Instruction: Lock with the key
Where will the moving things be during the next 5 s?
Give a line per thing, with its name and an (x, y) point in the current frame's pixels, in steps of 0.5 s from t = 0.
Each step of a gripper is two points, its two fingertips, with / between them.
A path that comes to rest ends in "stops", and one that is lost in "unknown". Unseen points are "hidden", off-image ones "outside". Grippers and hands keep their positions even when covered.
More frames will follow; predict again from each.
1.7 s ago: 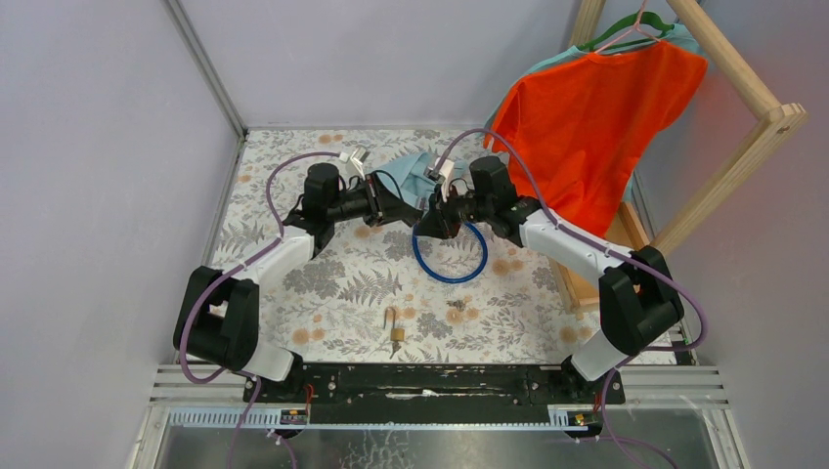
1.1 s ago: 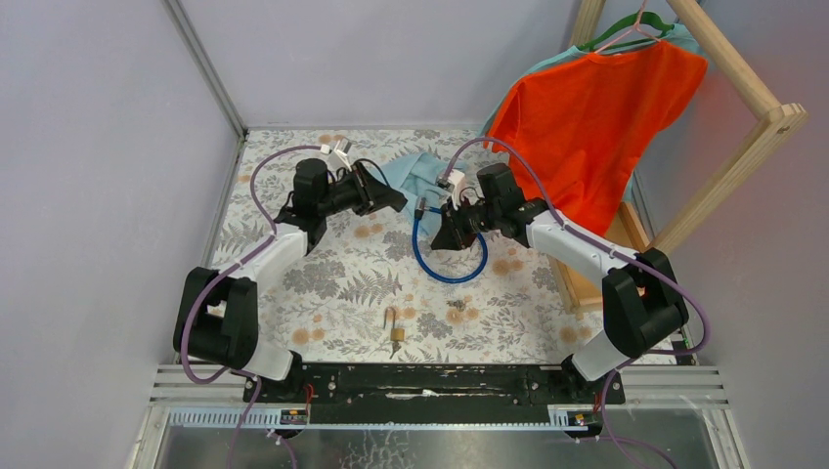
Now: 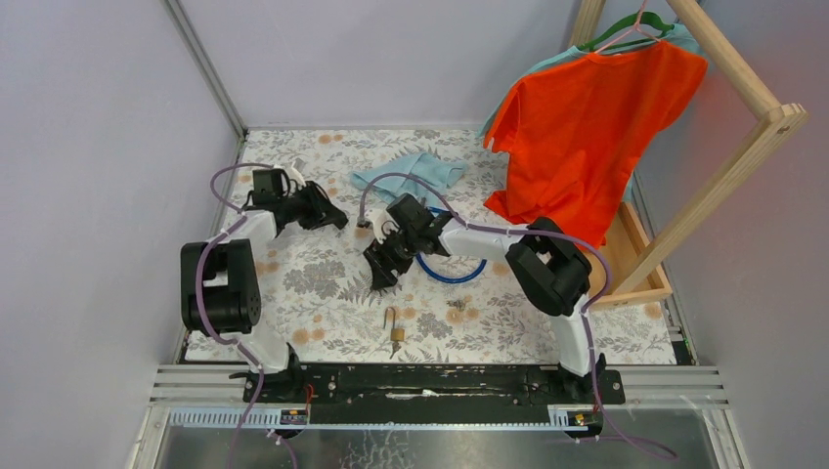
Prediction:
brass padlock: (394, 328) (394, 328) (394, 328) (394, 328) (394, 328) (395, 329) (400, 328) hidden (433, 250) (437, 254) (438, 255)
small black cable lock: (335, 224) (356, 238) (367, 246) stops
robot's left gripper: (341, 215)/(344, 213) (375, 254)/(379, 251) (355, 258)/(378, 256) (374, 269)/(386, 295) (401, 302)/(388, 330) (405, 319)/(393, 335) (400, 330)/(399, 332) (404, 318)/(404, 318) (425, 266)/(425, 266) (436, 254)/(436, 254) (436, 257)/(436, 257)
robot's right gripper: (375, 286)/(386, 270) (429, 243)/(445, 221) (449, 266)/(464, 240) (453, 261)/(470, 235) (470, 242)/(490, 221) (469, 244)/(489, 224) (469, 246)/(489, 227) (465, 249)/(482, 231) (454, 262)/(462, 246) (446, 269)/(451, 246) (441, 262)/(442, 257)

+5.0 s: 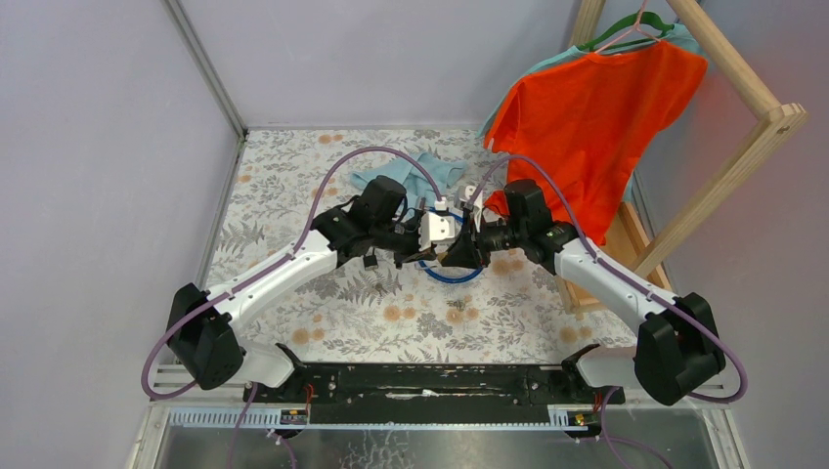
brass padlock: (438, 255) (440, 252) (443, 248) (446, 244) stops
robot's left gripper: (436, 257)/(436, 257) (432, 251)/(432, 275) (432, 253)/(432, 272) (430, 252)/(431, 263) (431, 247)/(431, 257) (434, 246)/(434, 252) (433, 250)/(434, 253) (435, 256)/(435, 256) (438, 258)/(438, 258) (439, 257)/(439, 257) (445, 252)/(445, 252)
robot's right gripper: (442, 262)/(442, 258) (447, 256)/(448, 254) (453, 254)/(453, 252) (453, 248)/(453, 246) stops

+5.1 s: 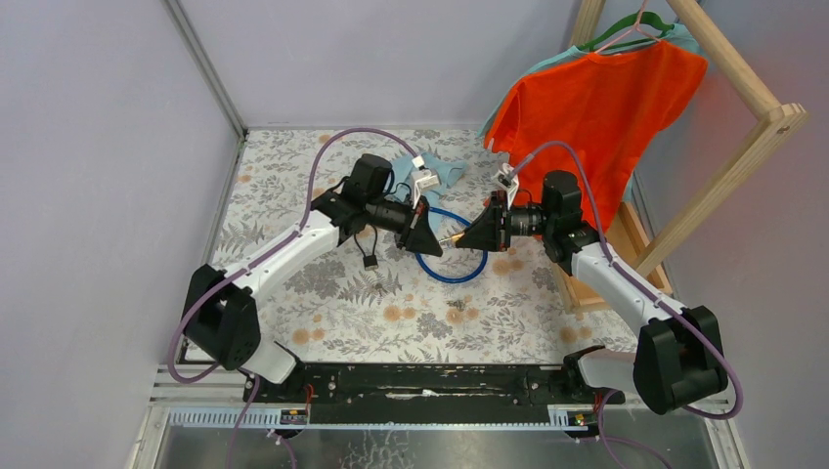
brass padlock: (451, 238) (455, 241) (444, 249) (441, 254) (440, 256) hidden hidden (320, 249) (316, 259) stops
robot's left gripper: (446, 252)/(446, 252) (446, 252)/(446, 252) (428, 258)/(428, 258) (428, 262)/(428, 262) (427, 263)/(427, 263) (416, 262)/(416, 262) (355, 249)/(355, 249) (312, 259)/(313, 259) (297, 248)/(315, 257) (245, 211)/(281, 213) (228, 187)/(268, 185)
robot's right gripper: (454, 242)/(454, 240) (452, 256)/(453, 240) (459, 266)/(460, 245) (456, 258)/(456, 252) (457, 255)/(458, 251) (467, 248)/(467, 244) (457, 257)/(457, 254) (447, 268)/(447, 264) (430, 278)/(430, 275) (358, 282)/(359, 280) (323, 294)/(325, 292)

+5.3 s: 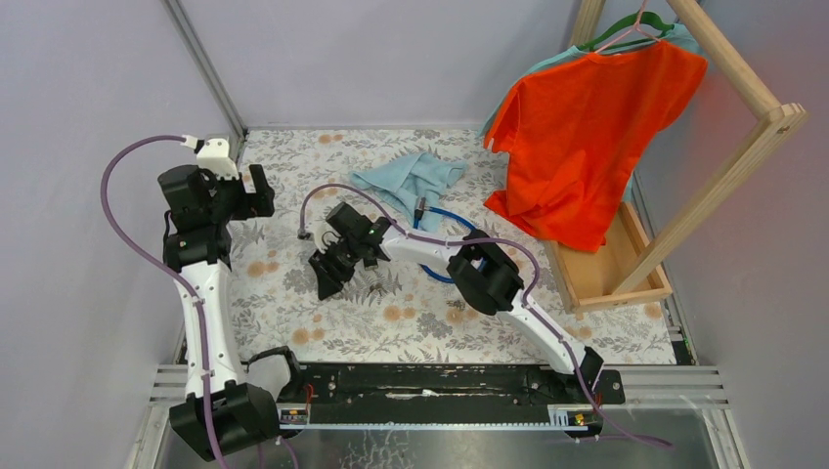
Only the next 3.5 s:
robot's left gripper: (231, 189)/(272, 189) (234, 192)/(274, 192) (258, 202)/(294, 205) (297, 195)/(330, 205) (314, 185)/(347, 197) (310, 181)/(345, 195) stops
robot's right gripper: (321, 299)/(326, 289) (335, 285)/(346, 262) (414, 212)/(438, 185) (492, 224)/(525, 203) (511, 232)/(546, 215) (527, 219)/(566, 206) stops

